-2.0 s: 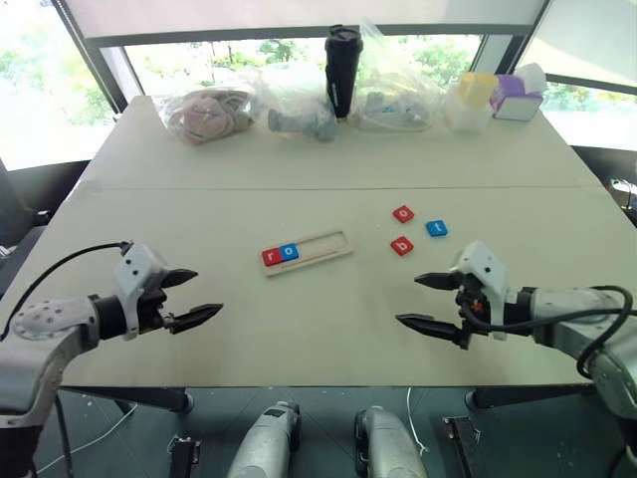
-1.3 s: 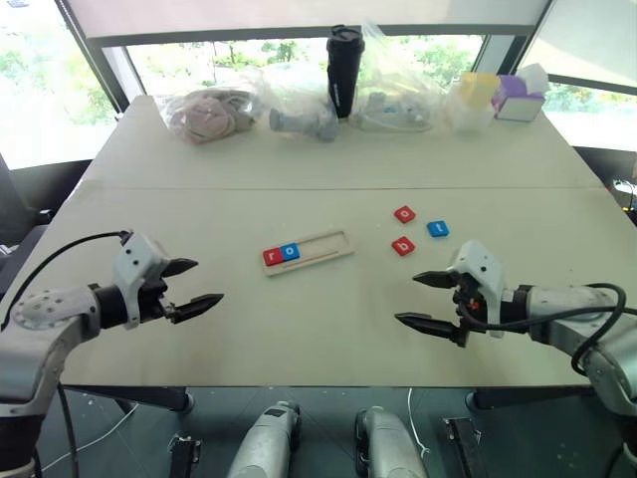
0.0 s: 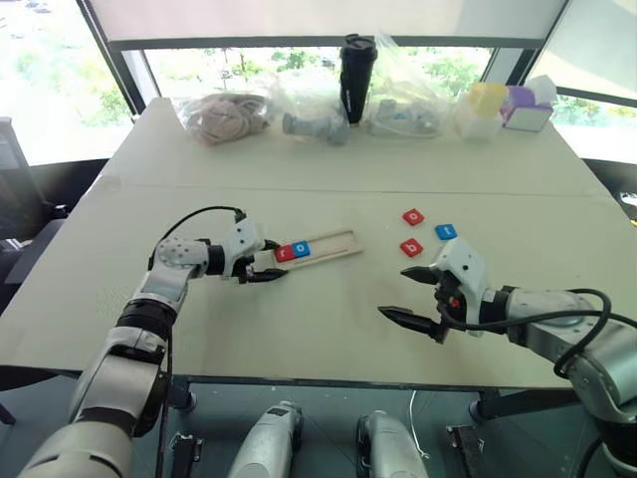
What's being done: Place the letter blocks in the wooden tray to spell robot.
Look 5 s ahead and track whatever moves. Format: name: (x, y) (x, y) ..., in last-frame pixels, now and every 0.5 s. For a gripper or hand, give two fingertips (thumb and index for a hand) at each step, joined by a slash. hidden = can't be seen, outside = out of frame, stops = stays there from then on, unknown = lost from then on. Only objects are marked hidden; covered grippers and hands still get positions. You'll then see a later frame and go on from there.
wooden tray: (317, 250) (323, 280) (325, 289) (327, 298) (328, 305) (327, 304) (327, 305) (322, 304) stops
red letter r block: (284, 254) (287, 276) (287, 284) (288, 291) (289, 298) (288, 298) stops
blue letter o block: (301, 249) (306, 275) (307, 283) (308, 292) (309, 299) (307, 298) stops
red letter b block: (411, 247) (409, 248) (406, 247) (403, 246) (400, 245) (405, 242) (434, 243) (429, 279) (424, 288) (425, 289) (391, 291)
red letter o block: (413, 217) (410, 217) (407, 216) (404, 215) (401, 213) (399, 213) (400, 213) (394, 212) stops
blue letter t block: (446, 232) (443, 232) hidden hidden hidden hidden (433, 227) (426, 225) stops
left gripper: (281, 246)/(289, 271) (286, 266)/(287, 297) (280, 254)/(282, 290) (274, 242)/(277, 283) (271, 237)/(277, 281) (269, 240)/(281, 282) (269, 244)/(285, 286) (279, 243)/(294, 284) (278, 249)/(290, 291) (271, 260)/(280, 304) (265, 265)/(274, 310)
right gripper: (400, 273)/(377, 308) (428, 290)/(407, 328) (420, 270)/(395, 300) (412, 250)/(382, 273) (400, 228)/(370, 244) (403, 229)/(386, 243) (430, 233)/(422, 243) (434, 275)/(418, 283) (438, 281)/(413, 296) (446, 276)/(420, 306) (404, 279)/(388, 306)

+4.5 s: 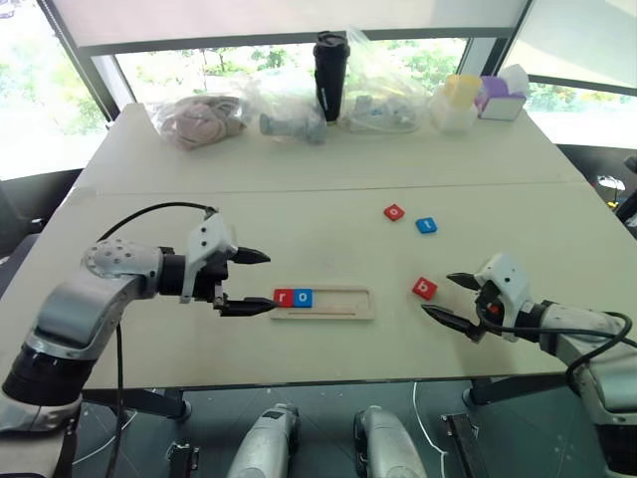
red letter b block: (425, 289) (391, 291) (356, 293) (327, 299) (323, 296) (322, 299) (320, 299) stops
left gripper: (271, 260)/(280, 304) (265, 265)/(274, 310) (259, 271)/(268, 316) (259, 278)/(269, 325) (262, 275)/(274, 320) (262, 274)/(275, 318) (264, 266)/(276, 310) stops
right gripper: (446, 276)/(420, 306) (404, 279)/(388, 306) (362, 283)/(355, 307) (332, 288)/(327, 312) (327, 285)/(323, 308) (327, 269)/(321, 311) (400, 201)/(374, 214) (358, 259)/(343, 296) (345, 262)/(332, 301) (342, 263)/(330, 302) (361, 246)/(348, 280)

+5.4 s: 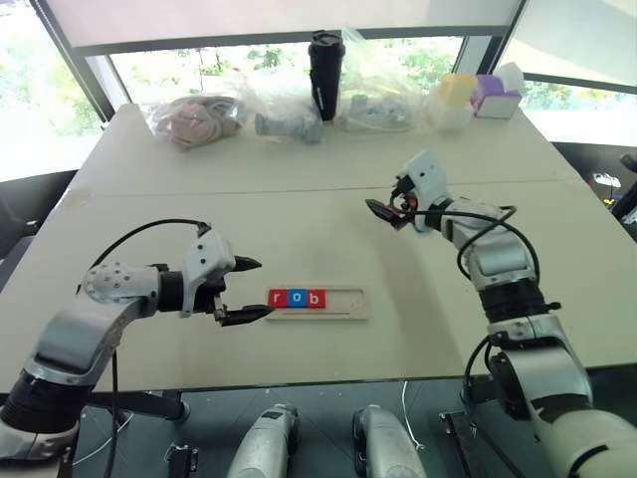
red letter o block: (390, 212) (387, 211) (413, 224) (417, 255) (409, 266) (401, 278) (397, 277) (392, 277) (344, 301) (333, 301) (334, 296)
right gripper: (393, 189)/(365, 200) (384, 199)/(369, 218) (418, 214)/(401, 228) (426, 246)/(410, 259) (422, 258)/(410, 283) (417, 270)/(409, 306) (399, 255)/(399, 292) (394, 264)/(391, 288) (346, 289)/(343, 312) (334, 290)/(333, 312) (335, 286)/(334, 308)
human hand: outside outside outside outside outside (621, 172)/(609, 171) (619, 173)/(608, 171) (604, 168)/(595, 167) (601, 168)/(592, 166) (593, 170)/(585, 167) (570, 168)/(561, 165)

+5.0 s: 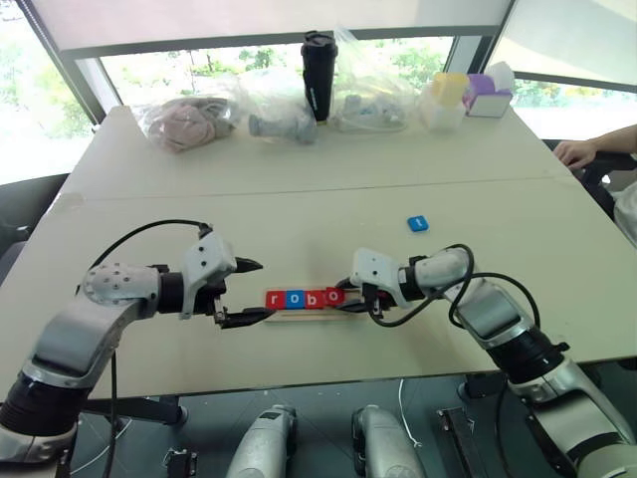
red letter r block: (276, 300) (274, 300) (303, 271) stops
blue letter o block: (295, 300) (294, 300) (314, 284) stops
red letter o block: (334, 296) (331, 296) (343, 306) (341, 305) (340, 309) (338, 313) stops
blue letter t block: (418, 223) (417, 223) (416, 223) (414, 222) (417, 223) (418, 223) (416, 223) (416, 222) (419, 224) hidden (426, 287)
left gripper: (264, 267)/(277, 311) (265, 267)/(278, 311) (266, 265)/(279, 309) (267, 264)/(280, 308) (268, 266)/(281, 309) (268, 267)/(281, 310) (271, 268)/(283, 311) (272, 269)/(284, 312) (272, 270)/(285, 313) (278, 269)/(289, 312) (282, 267)/(292, 310)
right gripper: (335, 286)/(334, 308) (331, 285)/(331, 308) (330, 239)/(328, 283) (365, 255)/(355, 294) (360, 262)/(350, 302) (360, 258)/(348, 298) (416, 225)/(395, 245) (416, 207)/(396, 226) (422, 214)/(407, 226) (434, 268)/(417, 273) (438, 278)/(409, 281)

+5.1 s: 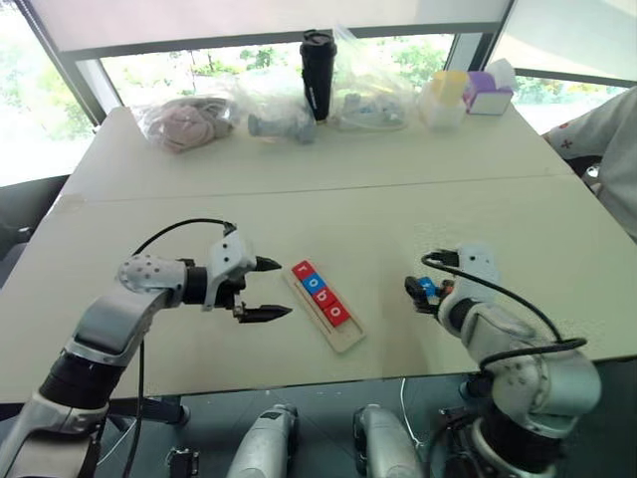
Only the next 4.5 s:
blue letter t block: (426, 287) (425, 288) (424, 288) (421, 289) (378, 308) (354, 324) (351, 329) stops
left gripper: (283, 267)/(293, 310) (276, 273)/(287, 315) (276, 270)/(286, 312) (276, 270)/(286, 313) (275, 274)/(285, 316) (275, 276)/(284, 318) (274, 277)/(284, 319) (275, 278)/(284, 320) (276, 278)/(285, 320) (271, 283)/(279, 327)
right gripper: (438, 277)/(406, 280) (430, 282)/(394, 300) (432, 283)/(402, 297) (429, 284)/(410, 294) (386, 303)/(368, 314) (363, 317)/(343, 330) (361, 320)/(338, 335) (362, 309)/(327, 331) (400, 319)/(375, 356) (388, 307)/(362, 342)

